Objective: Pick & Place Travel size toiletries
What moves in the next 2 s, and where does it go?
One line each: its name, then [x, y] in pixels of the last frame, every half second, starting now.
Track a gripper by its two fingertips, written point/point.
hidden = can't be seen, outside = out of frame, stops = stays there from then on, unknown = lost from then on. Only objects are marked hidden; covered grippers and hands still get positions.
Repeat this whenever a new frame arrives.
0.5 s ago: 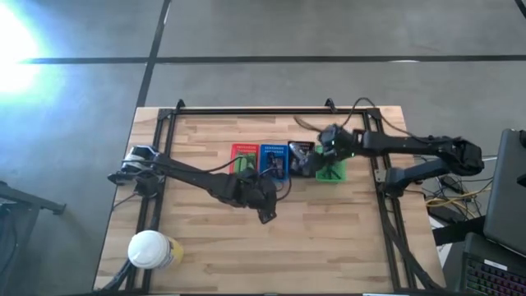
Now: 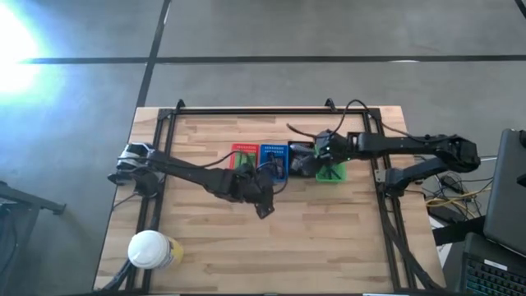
robot's left gripper: [261, 180]/[271, 197] [258, 175]/[268, 192] [258, 175]/[267, 192] [260, 174]/[268, 192] [238, 152]/[243, 168]
robot's right gripper: [305, 164]/[311, 161] [299, 162]/[305, 156] [297, 166]/[306, 157] [301, 168]/[309, 154] [340, 164]/[338, 151]

